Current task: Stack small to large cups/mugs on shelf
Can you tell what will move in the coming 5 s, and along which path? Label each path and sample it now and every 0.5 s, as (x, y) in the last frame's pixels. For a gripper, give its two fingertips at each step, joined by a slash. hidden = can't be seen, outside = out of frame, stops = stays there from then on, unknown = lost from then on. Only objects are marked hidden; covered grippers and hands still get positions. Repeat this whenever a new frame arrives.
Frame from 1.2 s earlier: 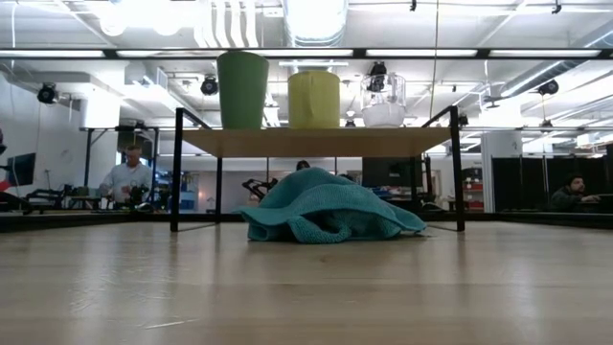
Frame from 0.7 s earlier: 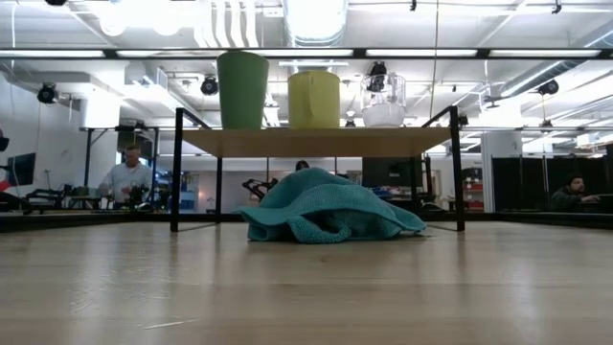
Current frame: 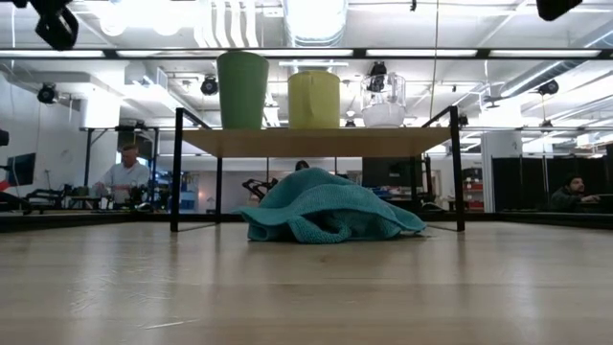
robot's left gripper: outside (128, 0)/outside (154, 44)/(151, 38) (159, 63)/(157, 57) (161, 74)/(158, 68) stops
robot's right gripper: outside outside outside outside outside/(538, 6) stops

